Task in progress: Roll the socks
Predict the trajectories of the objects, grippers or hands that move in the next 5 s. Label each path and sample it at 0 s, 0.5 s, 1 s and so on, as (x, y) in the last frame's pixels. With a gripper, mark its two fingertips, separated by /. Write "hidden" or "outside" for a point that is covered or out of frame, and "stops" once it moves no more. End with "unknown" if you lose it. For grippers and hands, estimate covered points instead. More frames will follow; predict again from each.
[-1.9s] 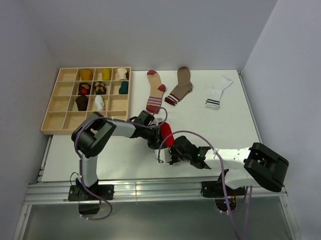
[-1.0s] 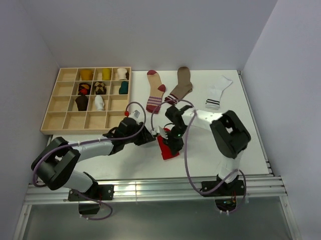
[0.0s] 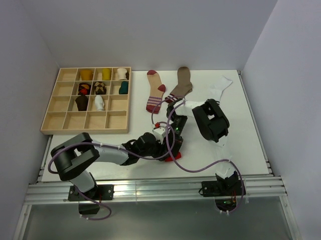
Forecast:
red sock: (171, 146) (171, 146) (172, 146) (171, 144) (172, 143) (171, 143) (171, 143) (170, 142) (172, 140) (174, 140) (176, 140)
robot's left gripper: (167, 152)/(171, 155) (169, 154)/(174, 158) (172, 154)/(172, 154) (171, 152)/(171, 152) (172, 151)/(172, 151) (170, 151)/(170, 151) (170, 150)/(170, 150) (164, 147)/(168, 145) (158, 137)/(163, 137) (165, 138)/(172, 143) (170, 143)/(176, 151)
robot's right gripper: (174, 156)/(174, 156) (174, 156)/(174, 156) (174, 155)/(175, 154) (180, 133)/(182, 128) (184, 143)/(186, 134) (177, 157)/(177, 147) (172, 154)/(171, 149) (174, 149)/(174, 147) (174, 146)/(174, 145) (175, 147)/(175, 147) (176, 147)/(177, 146)

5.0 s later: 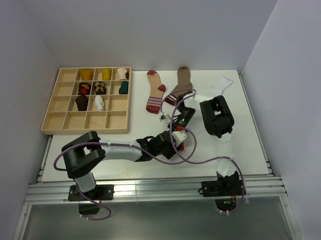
red sock: (176, 140) (178, 140) (182, 141) (181, 148) (179, 153) (178, 151) (177, 149) (176, 149) (175, 148) (172, 146) (173, 144)
robot's left gripper: (171, 144)/(176, 151) (174, 145)/(177, 149) (182, 147)/(182, 147) (182, 152)/(182, 152) (177, 158)/(177, 158) (174, 153)/(174, 153) (174, 152)/(174, 152) (174, 151)/(174, 151) (172, 150)/(173, 150) (163, 142)/(167, 140) (156, 139)/(162, 139)
robot's right gripper: (177, 147)/(177, 146) (178, 146)/(179, 145) (179, 132)/(180, 130) (194, 112)/(198, 110) (204, 112)/(209, 112) (200, 126)/(203, 122) (187, 149)/(187, 140) (180, 157)/(179, 147) (177, 152)/(177, 148) (174, 149)/(174, 146) (175, 147)/(175, 145)

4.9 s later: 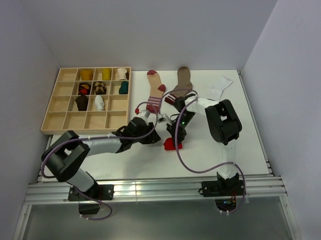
red sock: (173, 144) (175, 145) (176, 145) (178, 144) (180, 142) (181, 141) (181, 140) (181, 140) (179, 140) (176, 140) (175, 139)
robot's left gripper: (155, 139)/(160, 138) (165, 138)/(171, 143) (170, 141)/(175, 146) (176, 145)/(176, 145) (178, 141)/(178, 141) (179, 139)/(179, 139) (179, 139)/(179, 139) (179, 139)/(179, 139) (178, 138)/(178, 138) (163, 138)/(167, 138) (153, 134)/(159, 136)
robot's right gripper: (174, 147)/(174, 145) (176, 148)/(176, 146) (176, 148)/(177, 147) (178, 147)/(180, 144) (183, 135)/(186, 131) (193, 138)/(197, 132) (189, 145)/(190, 135) (184, 145)/(185, 134) (183, 140)/(183, 136) (180, 142)/(179, 138) (180, 142)/(180, 138)

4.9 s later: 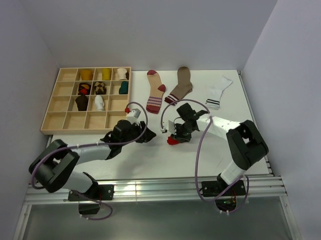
red sock: (176, 140) (175, 139) hidden hidden hidden hidden (181, 135) (164, 126) (115, 97) (112, 97) (116, 102)
robot's left gripper: (151, 134)/(156, 134) (160, 141)/(167, 145) (171, 138)/(177, 145) (172, 137)/(177, 144) (172, 136)/(177, 143) (176, 139)/(176, 139) (176, 137)/(177, 137) (161, 130)/(161, 130) (117, 99)/(117, 99) (109, 106)/(109, 106) (117, 106)/(117, 106)
robot's right gripper: (180, 142)/(180, 138) (179, 141)/(179, 138) (179, 141)/(179, 139) (180, 141)/(179, 139) (180, 141)/(180, 139) (181, 140)/(181, 138) (181, 132)/(183, 124) (195, 108)/(203, 101) (198, 111)/(208, 104) (198, 112)/(207, 106) (198, 113)/(207, 107)

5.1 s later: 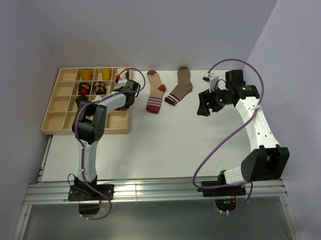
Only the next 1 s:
robot's left gripper: (117, 106)/(118, 106) (117, 106)/(122, 105) (120, 105)/(128, 103)

